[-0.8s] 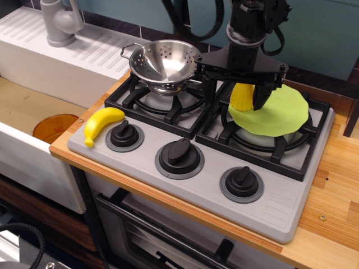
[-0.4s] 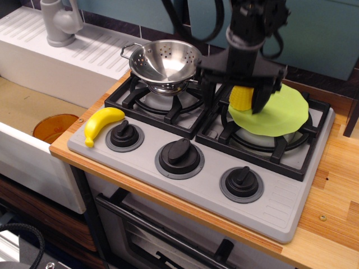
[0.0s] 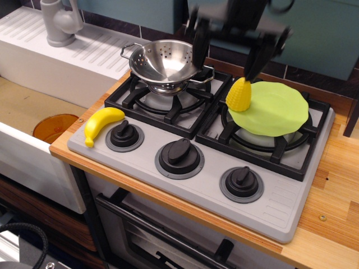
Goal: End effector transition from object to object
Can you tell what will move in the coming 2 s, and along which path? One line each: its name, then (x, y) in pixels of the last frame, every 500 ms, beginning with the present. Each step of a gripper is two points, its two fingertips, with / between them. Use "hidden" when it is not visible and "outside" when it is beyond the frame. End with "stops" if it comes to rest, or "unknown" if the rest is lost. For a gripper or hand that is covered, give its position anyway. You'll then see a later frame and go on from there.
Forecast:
black robot gripper: (197, 68)/(248, 80) (143, 50)/(195, 63) (117, 38)/(163, 54) (96, 48)/(138, 62) (94, 75)/(134, 90)

